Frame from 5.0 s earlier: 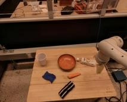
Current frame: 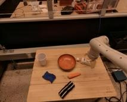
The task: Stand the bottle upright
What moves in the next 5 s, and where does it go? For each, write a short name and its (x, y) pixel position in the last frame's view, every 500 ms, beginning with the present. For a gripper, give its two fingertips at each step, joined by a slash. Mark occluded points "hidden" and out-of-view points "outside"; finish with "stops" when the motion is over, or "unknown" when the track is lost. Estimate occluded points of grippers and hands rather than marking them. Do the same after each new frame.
robot's right gripper: (92, 69)/(85, 57) (91, 69)/(84, 58) (90, 69)/(84, 58) (89, 69)/(83, 59) (88, 69)/(82, 59) (87, 70)/(81, 60) (86, 70)/(81, 60) (86, 70)/(80, 60) (85, 71)/(80, 61) stops

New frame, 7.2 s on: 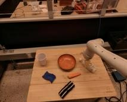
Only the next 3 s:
robot's right gripper: (85, 67)/(81, 56) (85, 68)/(84, 57) (86, 68)/(87, 58) (85, 69)/(87, 59) (85, 69)/(87, 60) (85, 70)/(87, 61) (83, 69)/(85, 60)

